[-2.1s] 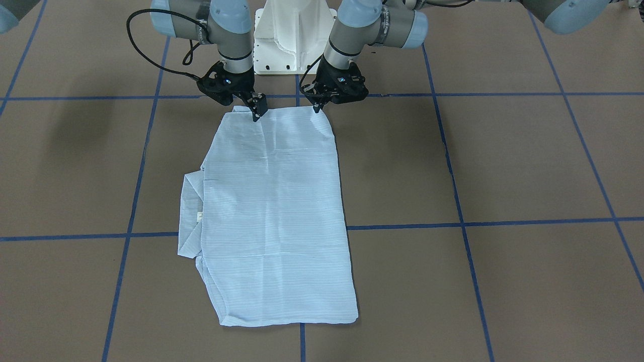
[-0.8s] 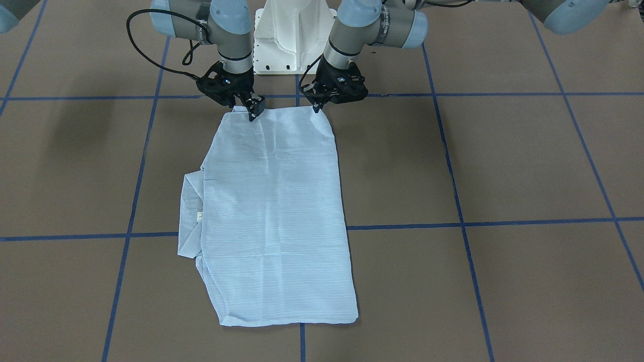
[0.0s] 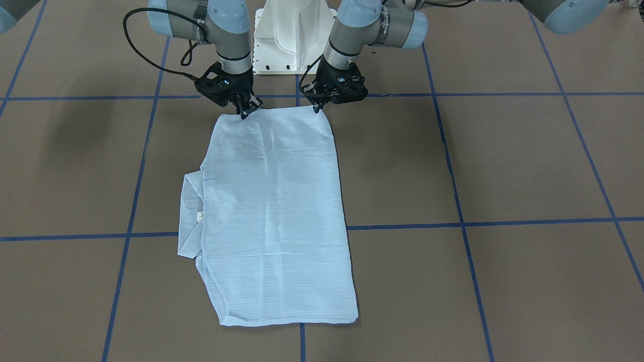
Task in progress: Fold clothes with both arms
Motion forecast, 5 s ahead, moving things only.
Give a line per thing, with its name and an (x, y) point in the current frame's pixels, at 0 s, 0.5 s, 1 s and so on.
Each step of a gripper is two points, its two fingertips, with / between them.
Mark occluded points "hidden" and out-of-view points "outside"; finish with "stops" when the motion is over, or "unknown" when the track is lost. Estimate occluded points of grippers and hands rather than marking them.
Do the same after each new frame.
light blue shirt: (274, 221) (274, 219) (275, 207) (278, 172) (281, 156) (283, 151) (284, 146) (285, 154) (286, 165) stops
robot's left gripper: (315, 112)/(315, 112) (314, 111)/(314, 111) (315, 96)/(315, 96) (317, 67)/(317, 67) (324, 23)/(323, 23) (324, 29)/(324, 29) (329, 72)/(329, 72) (336, 122)/(336, 122) (336, 147)/(335, 147) (337, 162)/(337, 162) (335, 169)/(334, 169)
robot's right gripper: (245, 118)/(241, 116) (246, 113)/(246, 113) (249, 103)/(249, 103) (259, 66)/(259, 66) (267, 23)/(267, 23) (264, 32)/(263, 31) (263, 72)/(262, 71) (255, 115)/(254, 115) (258, 148)/(257, 148) (264, 176)/(264, 176) (268, 190)/(268, 190)

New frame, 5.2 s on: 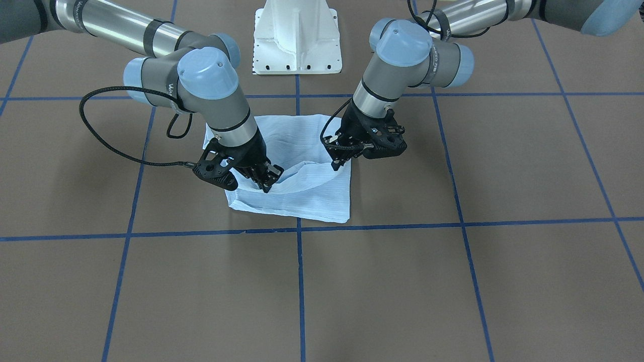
robot's left gripper: (334, 171)/(334, 171) (346, 175)/(330, 178) (367, 179)/(335, 184) (433, 204)/(397, 205) (552, 219)/(510, 214) outside/(616, 185) outside outside outside outside outside
robot's right gripper: (269, 192)/(268, 192) (274, 198)/(257, 192) (273, 201)/(241, 190) (207, 226)/(169, 222) (93, 236)/(47, 239) outside outside outside outside outside outside

